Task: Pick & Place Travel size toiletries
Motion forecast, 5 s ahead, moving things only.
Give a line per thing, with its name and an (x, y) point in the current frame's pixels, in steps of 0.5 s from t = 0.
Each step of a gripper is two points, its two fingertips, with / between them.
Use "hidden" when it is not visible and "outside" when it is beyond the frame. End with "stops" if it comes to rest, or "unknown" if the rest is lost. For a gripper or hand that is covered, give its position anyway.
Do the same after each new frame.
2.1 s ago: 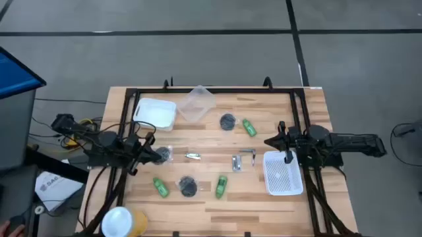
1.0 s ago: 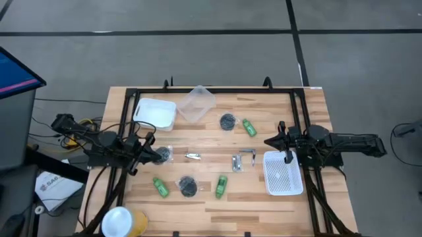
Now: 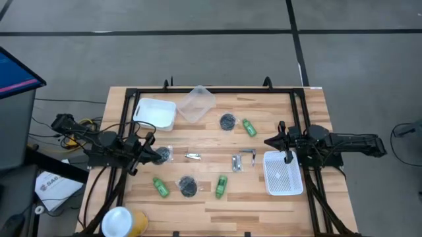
green bottle: (249, 128) (249, 128) (249, 128) (249, 128) (249, 128) (249, 128) (254, 131) (262, 136) (270, 142) (280, 164) (281, 173)
robot's right gripper: (264, 142)/(264, 141) (265, 140)/(265, 140) (271, 120)/(271, 120) (249, 117)/(252, 114) (242, 118)/(250, 111) (241, 121)/(248, 115) (242, 123)/(245, 120) (243, 120)/(246, 118) (262, 127)/(265, 126) (276, 156)/(280, 155) (275, 160)/(279, 160)

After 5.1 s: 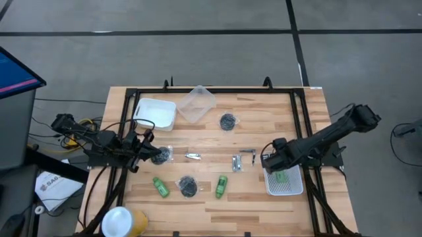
green bottle: (221, 186) (221, 186) (221, 186) (221, 186) (221, 186) (221, 186) (219, 186) (222, 173) (229, 151) (264, 148) (278, 159)
robot's right gripper: (274, 161)/(279, 160) (273, 163)/(279, 162) (255, 156)/(262, 153) (228, 163)/(226, 150) (225, 179)/(215, 170) (227, 184)/(218, 176) (224, 184)/(216, 178) (223, 179)/(219, 174) (240, 156)/(241, 150) (272, 154)/(277, 150) (282, 171)/(287, 169)

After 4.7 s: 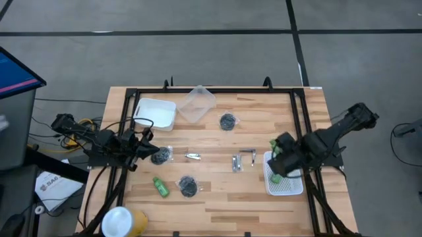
green bottle: (278, 149) (278, 167) (276, 167) stops
green bottle: (161, 187) (161, 187) (161, 187) (161, 187) (161, 187) (161, 187) (161, 187) (161, 187) (162, 186) (170, 183) (191, 153)
robot's left gripper: (159, 149)/(159, 149) (160, 147)/(160, 147) (159, 147)/(159, 147) (154, 139)/(154, 139) (184, 161)/(182, 167) (173, 182)/(166, 193) (164, 184)/(157, 193) (162, 183)/(154, 192) (162, 182)/(158, 188) (173, 179)/(169, 186) (194, 143)/(194, 151)
robot's right gripper: (281, 160)/(287, 157) (279, 175)/(285, 173) (279, 176)/(287, 173) (273, 171)/(282, 167) (267, 160)/(274, 154) (267, 160)/(274, 154) (266, 160)/(273, 155) (266, 161)/(273, 155) (266, 161)/(273, 155) (262, 161)/(269, 155) (243, 139)/(249, 134)

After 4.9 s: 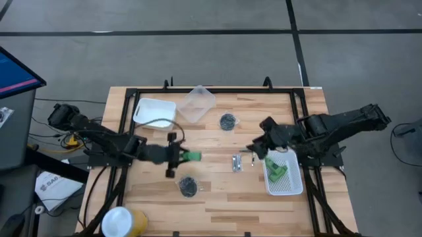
green bottle: (190, 156) (194, 143) (197, 135) (197, 135) (199, 135) (200, 134) (200, 134) (208, 132) (242, 142) (282, 161) (280, 180)
robot's left gripper: (190, 150)/(190, 158) (196, 131)/(198, 139) (196, 131)/(197, 139) (196, 131)/(198, 138) (199, 131)/(200, 139) (199, 130)/(201, 138) (199, 130)/(201, 138) (197, 127)/(199, 137) (190, 120)/(193, 131) (187, 116)/(190, 126) (187, 116)/(190, 126)
robot's right gripper: (246, 145)/(252, 140) (220, 126)/(225, 123) (203, 128)/(207, 125) (199, 134)/(204, 131) (201, 136)/(206, 133) (202, 137)/(205, 135) (203, 136)/(205, 135) (208, 133)/(210, 132) (258, 145)/(260, 142) (292, 166)/(294, 164) (291, 182)/(293, 179)

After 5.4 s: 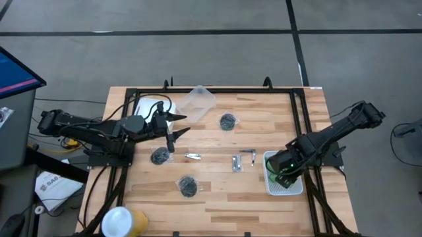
wrapped steel scrubber: (161, 155) (161, 155) (161, 155) (161, 155) (162, 155) (164, 156) (167, 142) (172, 120) (163, 106) (160, 112) (163, 118)
robot's left gripper: (186, 116)/(190, 127) (183, 128)/(187, 141) (170, 145)/(175, 156) (158, 148)/(164, 157) (154, 149)/(161, 157) (157, 154)/(159, 156) (164, 154)/(164, 154) (172, 122)/(172, 122) (154, 105)/(154, 105) (149, 108)/(155, 110) (174, 127)/(180, 134)
robot's right gripper: (290, 183)/(295, 178) (281, 179)/(289, 172) (266, 155)/(271, 150) (259, 151)/(264, 146) (257, 150)/(262, 145) (254, 150)/(259, 145) stops

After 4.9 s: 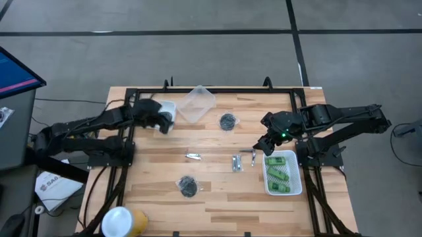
wrapped steel scrubber: (188, 186) (188, 186) (188, 186) (188, 186) (188, 187) (190, 187) (192, 179) (182, 144) (172, 109) (167, 111) (161, 113)
robot's left gripper: (166, 118)/(174, 124) (184, 165)/(182, 178) (185, 175)/(185, 188) (195, 171)/(197, 183) (193, 178)/(192, 188) (192, 181)/(192, 182) (197, 176)/(197, 176) (183, 119)/(183, 119) (166, 105)/(166, 105) (159, 106)/(161, 107) (157, 105)/(167, 107)
robot's right gripper: (253, 147)/(258, 142) (254, 148)/(258, 143) (255, 153)/(259, 146) (255, 153)/(258, 146) (255, 153)/(259, 146) (255, 153)/(259, 146) (255, 153)/(258, 146) (253, 153)/(256, 146) (253, 151)/(256, 144) (252, 149)/(256, 143) (249, 130)/(256, 126)

